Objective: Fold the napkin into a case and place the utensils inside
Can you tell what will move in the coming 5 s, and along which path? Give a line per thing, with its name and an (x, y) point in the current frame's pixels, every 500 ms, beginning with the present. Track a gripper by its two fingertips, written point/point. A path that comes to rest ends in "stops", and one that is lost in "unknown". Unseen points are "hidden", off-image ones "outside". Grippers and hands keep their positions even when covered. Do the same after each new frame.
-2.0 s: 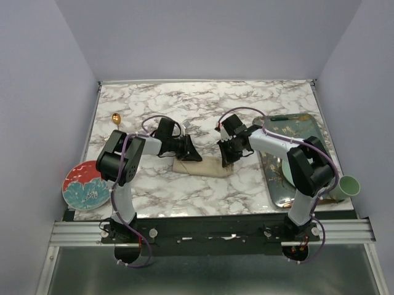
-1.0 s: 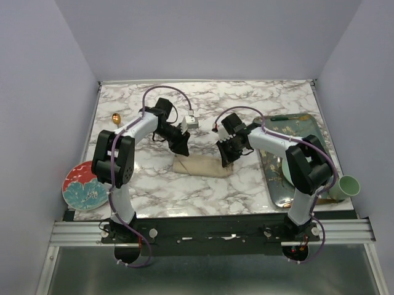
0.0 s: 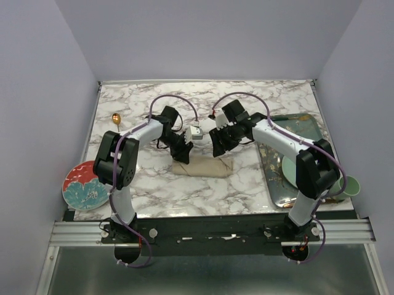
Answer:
robot's left gripper: (189, 159)/(189, 163) (193, 156)/(193, 161) (194, 158)/(194, 163) (194, 162)/(194, 163) (194, 162)/(194, 162) (197, 163)/(197, 163) (196, 157)/(196, 161) (198, 155)/(198, 156) (189, 159)/(193, 161) (188, 153)/(193, 156) (195, 155)/(196, 161)
robot's right gripper: (214, 155)/(221, 151) (205, 152)/(210, 150) (202, 155)/(206, 154) (204, 158)/(204, 158) (203, 161)/(203, 161) (203, 162)/(203, 162) (205, 160)/(207, 159) (208, 158)/(209, 158) (208, 162)/(209, 161) stops

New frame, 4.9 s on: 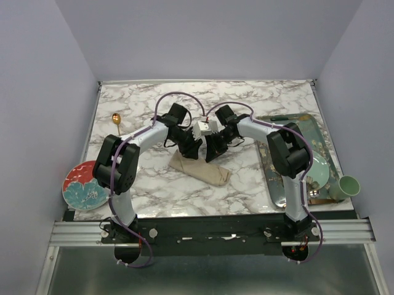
robot's left gripper: (196, 152)/(198, 158) (193, 157)/(192, 164) (193, 161)/(191, 167) (196, 158)/(194, 164) (196, 163)/(195, 165) (197, 163)/(197, 163) stops

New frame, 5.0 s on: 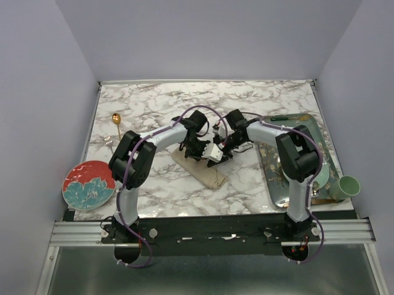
robot's left gripper: (199, 161)/(199, 161) (199, 161)/(199, 161) (200, 160)/(200, 160) (199, 159)/(199, 159) (199, 158)/(199, 158) (199, 158)/(199, 158) (200, 157)/(200, 157) (200, 156)/(200, 156) (200, 142)/(200, 143) (210, 167)/(210, 167) (210, 167)/(210, 167)
robot's right gripper: (208, 166)/(208, 166) (210, 173)/(210, 173) (213, 171)/(213, 171) (210, 161)/(217, 160) (205, 159)/(212, 159) (210, 154)/(214, 155) (208, 159)/(208, 159) stops

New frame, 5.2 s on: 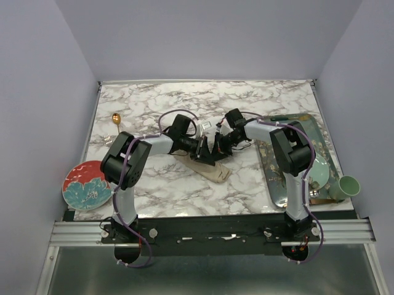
beige cloth napkin: (203, 163) (203, 162) (204, 161) (205, 161) (206, 160) (206, 160) (206, 160) (206, 160) (205, 160) (207, 154) (209, 138)
robot's left gripper: (215, 164)/(215, 164) (220, 169)/(220, 169) (216, 159)/(216, 159) (200, 158)/(200, 158) (199, 159)/(199, 159) (199, 159)/(199, 159) (199, 159)/(199, 159) (199, 159)/(199, 159) (200, 159)/(200, 158) (176, 134)/(182, 133) (152, 136)/(158, 133)
robot's right gripper: (210, 161)/(210, 161) (211, 160)/(211, 160) (211, 160)/(211, 160) (212, 160)/(212, 160) (210, 148)/(215, 148) (211, 155)/(218, 153) (209, 159)/(213, 158) (209, 159)/(212, 158) (211, 159)/(211, 159) (215, 148)/(215, 148) (215, 133)/(215, 133)

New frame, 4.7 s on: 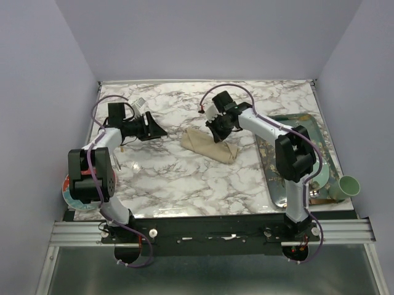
beige cloth napkin: (209, 146) (209, 132) (205, 141) (203, 145) (201, 146) (200, 147) (202, 148) (197, 154) (196, 164) (196, 168) (196, 168)
robot's left gripper: (161, 135)/(167, 133) (146, 135)/(152, 132) (143, 139)/(150, 136) (149, 137)/(153, 136) (185, 139)/(186, 139) (183, 141)/(187, 140) (166, 138)/(173, 138) (166, 145)/(174, 145) (187, 141)/(193, 141) (121, 108)/(127, 107) (111, 121)/(115, 120)
robot's right gripper: (216, 141)/(216, 141) (214, 128)/(214, 128) (206, 147)/(206, 147) (198, 155)/(204, 141) (221, 156)/(223, 153) (216, 165)/(219, 162) (215, 147)/(224, 138) (212, 169)/(218, 161) (204, 188)/(209, 180) (218, 156)/(227, 144) (221, 154)/(231, 143)

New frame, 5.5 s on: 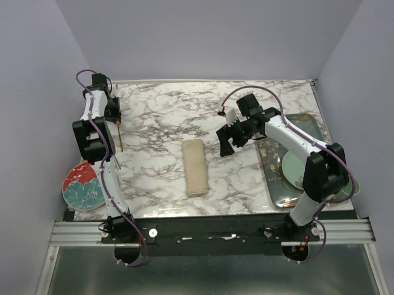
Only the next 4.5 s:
gold spoon: (119, 132) (127, 135) (136, 138) (156, 140) (184, 142) (189, 150) (188, 158) (187, 161) (186, 167) (186, 171)
robot's left gripper: (116, 122)/(119, 122) (118, 126)/(120, 125) (129, 131)/(129, 131) (164, 124)/(164, 124) (185, 126)/(185, 126) (187, 133)/(187, 133) (186, 145)/(186, 145) (184, 148)/(184, 148) (184, 155)/(184, 155) (185, 161)/(185, 161)
robot's right gripper: (221, 155)/(232, 145) (220, 151)/(231, 141) (222, 152)/(234, 142) (224, 154)/(236, 145) (226, 161)/(238, 152) (228, 164)/(241, 156) stops

